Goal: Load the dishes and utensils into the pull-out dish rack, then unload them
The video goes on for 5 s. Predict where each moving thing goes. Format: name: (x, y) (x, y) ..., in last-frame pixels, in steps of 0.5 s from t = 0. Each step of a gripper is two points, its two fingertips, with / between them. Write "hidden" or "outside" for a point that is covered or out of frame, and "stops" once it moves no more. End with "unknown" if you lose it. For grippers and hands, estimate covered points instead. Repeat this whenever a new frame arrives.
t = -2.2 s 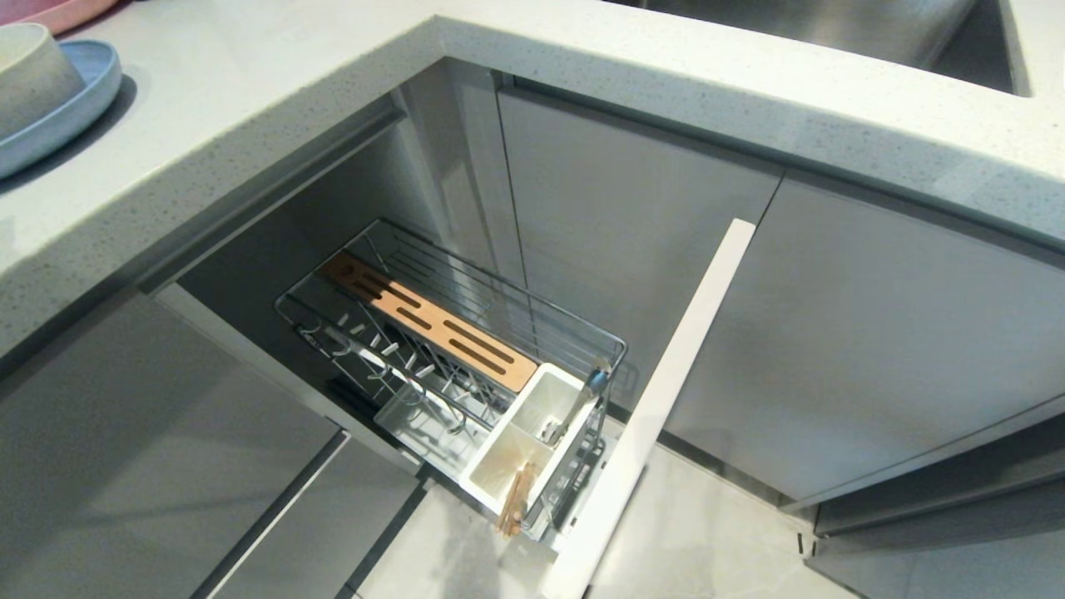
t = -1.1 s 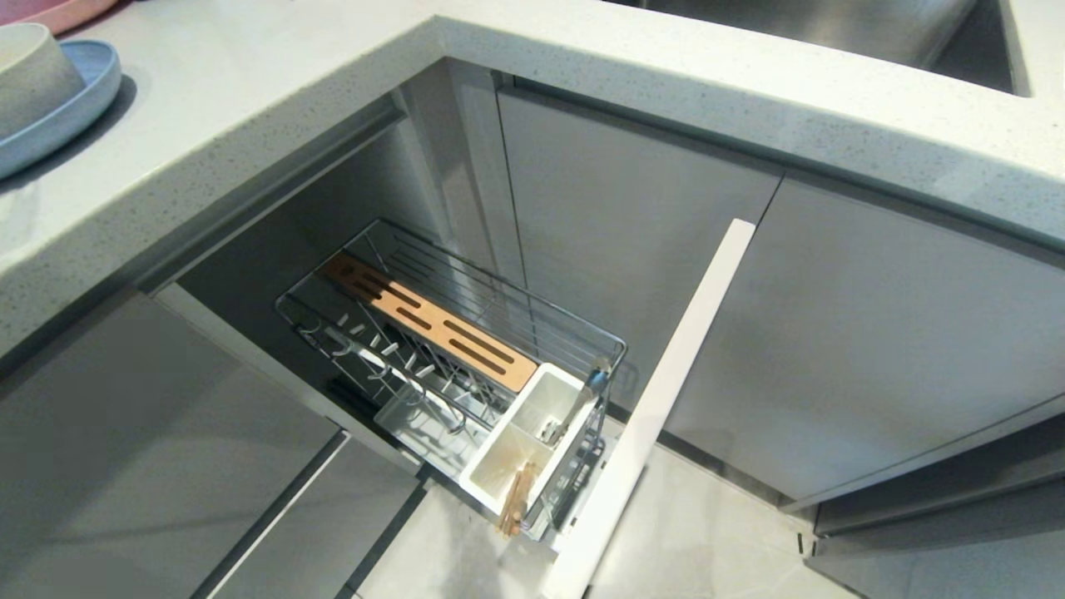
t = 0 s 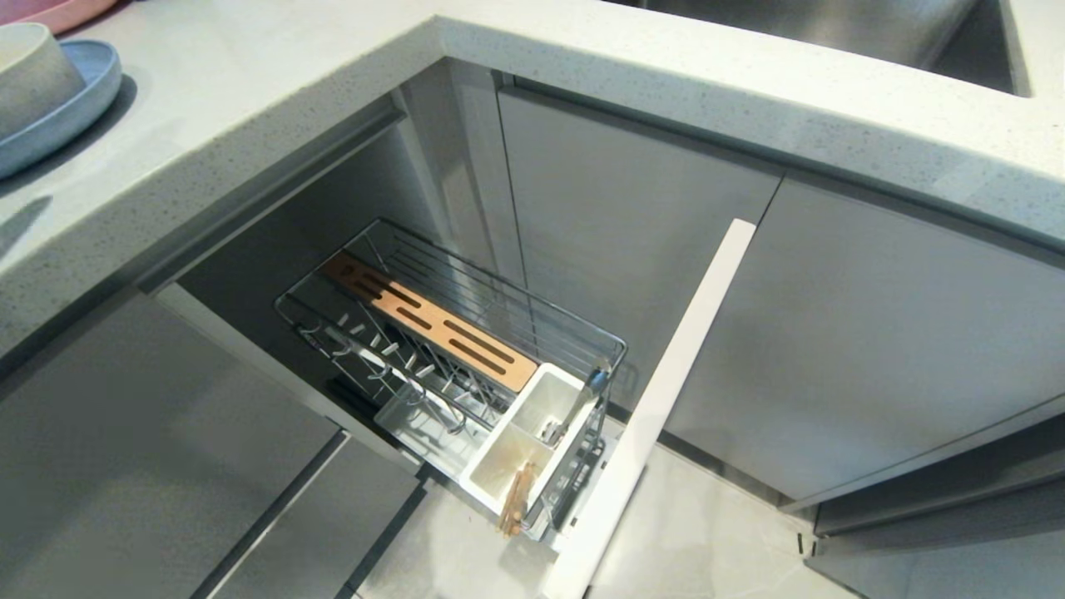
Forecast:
robot's left gripper: outside (218, 59)/(220, 56) (442, 240)/(444, 238) (503, 325)/(553, 300) (534, 382)/(616, 345) (533, 413)/(623, 380) (524, 434)/(616, 405) (508, 428)/(600, 401) (490, 427)/(585, 402) (504, 425)/(603, 397) (527, 415)/(620, 379)

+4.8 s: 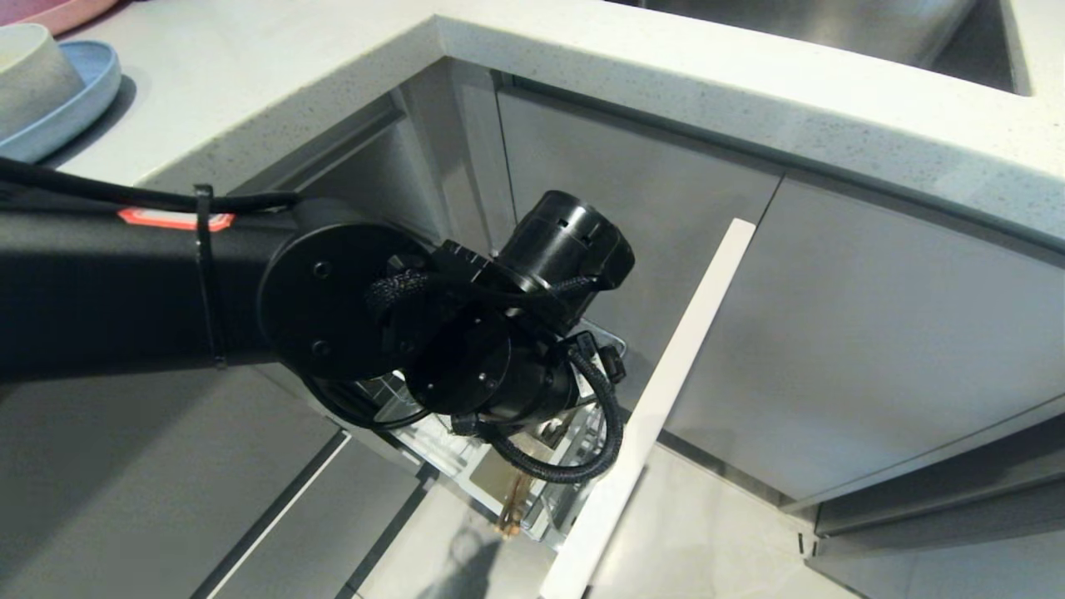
robot's left gripper: (521, 420)/(618, 386) (530, 423)/(621, 389) (526, 427)/(615, 395) (519, 427)/(608, 396) (505, 419)/(594, 390) (490, 421)/(582, 396) (494, 412)/(584, 384) (485, 405)/(576, 376) (481, 393)/(572, 360) (483, 382)/(572, 343) (505, 396)/(590, 358)

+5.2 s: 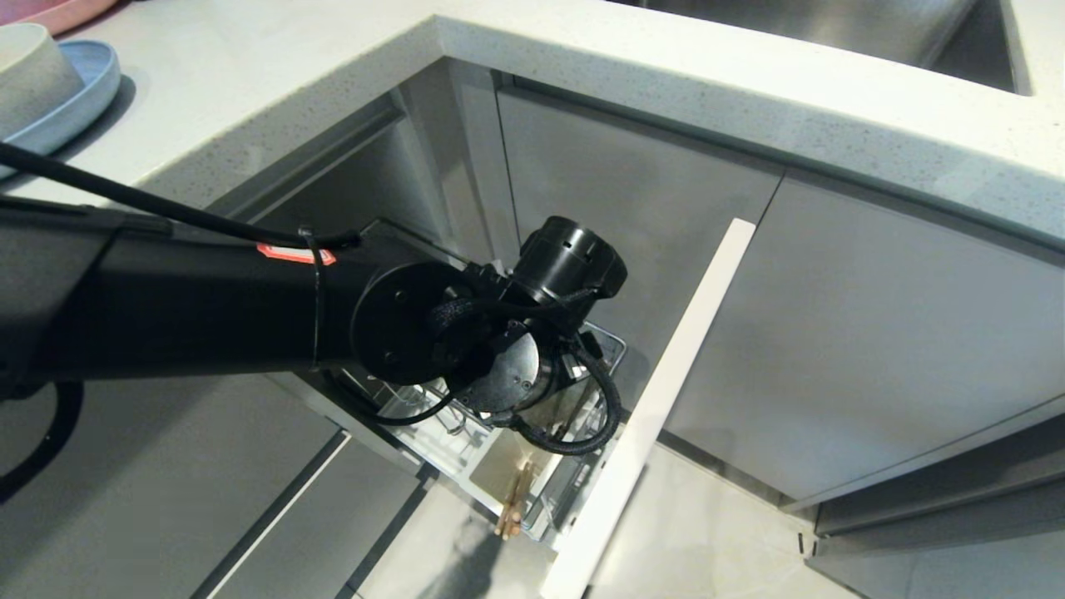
robot's left gripper: (505, 399)/(590, 362) (505, 399)/(590, 362) (508, 400)/(593, 363) (507, 400)/(592, 364) (516, 395)/(579, 368) (545, 379)/(547, 378) (544, 376)/(545, 376) (512, 368)/(564, 344) (508, 375)/(579, 340) (511, 378)/(589, 335) (521, 396)/(600, 349)

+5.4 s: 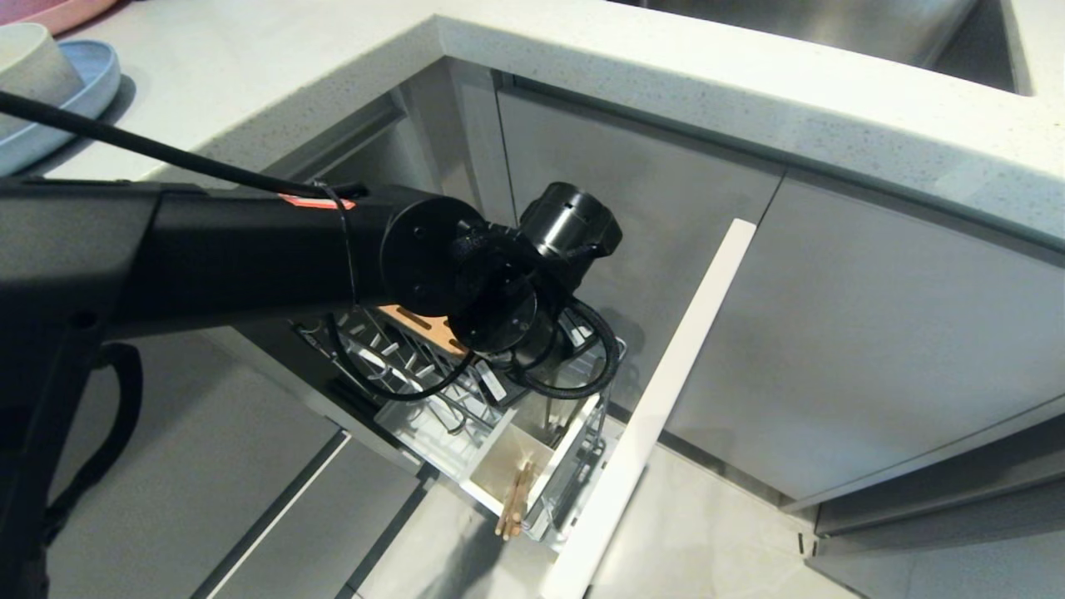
robot's left gripper: (519, 396)/(596, 346) (516, 393)/(591, 343) (515, 393)/(590, 343) (537, 381)/(570, 359) (554, 371)/(555, 371) (559, 374)/(560, 373) (514, 389)/(559, 371) (495, 398)/(572, 378) (491, 383)/(574, 360) (493, 377)/(579, 351) (497, 376)/(580, 348)

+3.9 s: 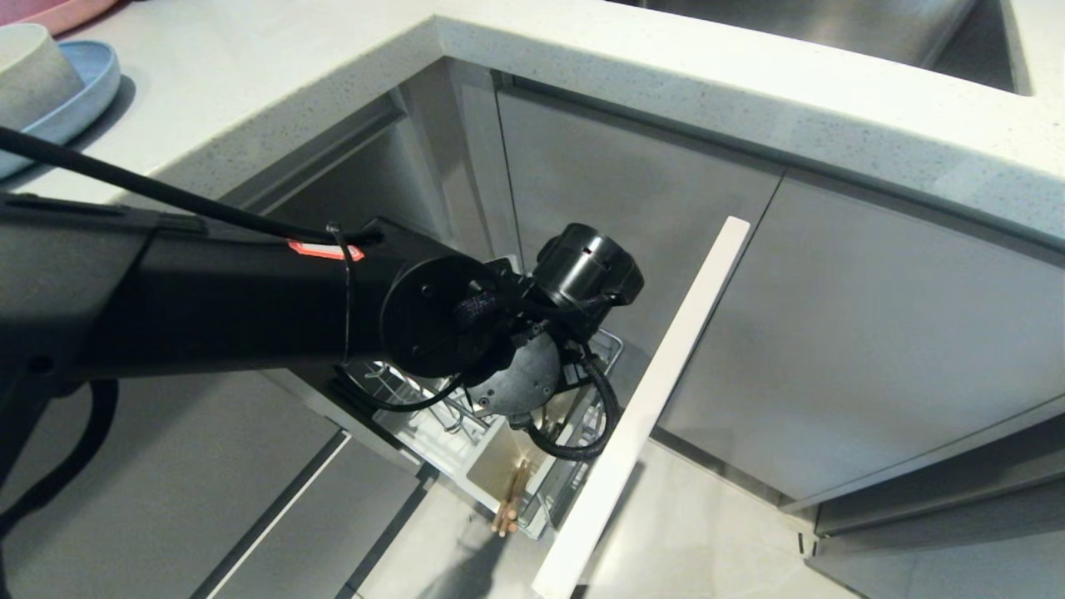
metal spoon: (544, 399) hidden hidden hidden hidden hidden (548, 366) (537, 351) (520, 330) (493, 296) (427, 216)
robot's left gripper: (495, 389)/(577, 368) (490, 378)/(576, 354) (499, 376)/(582, 349) (509, 370)/(564, 352) (534, 359)/(538, 358) (536, 351)/(539, 350) (527, 319)/(531, 317) (511, 302)/(513, 300) (486, 276)/(488, 275) (451, 241)/(453, 241) (357, 150)/(359, 149)

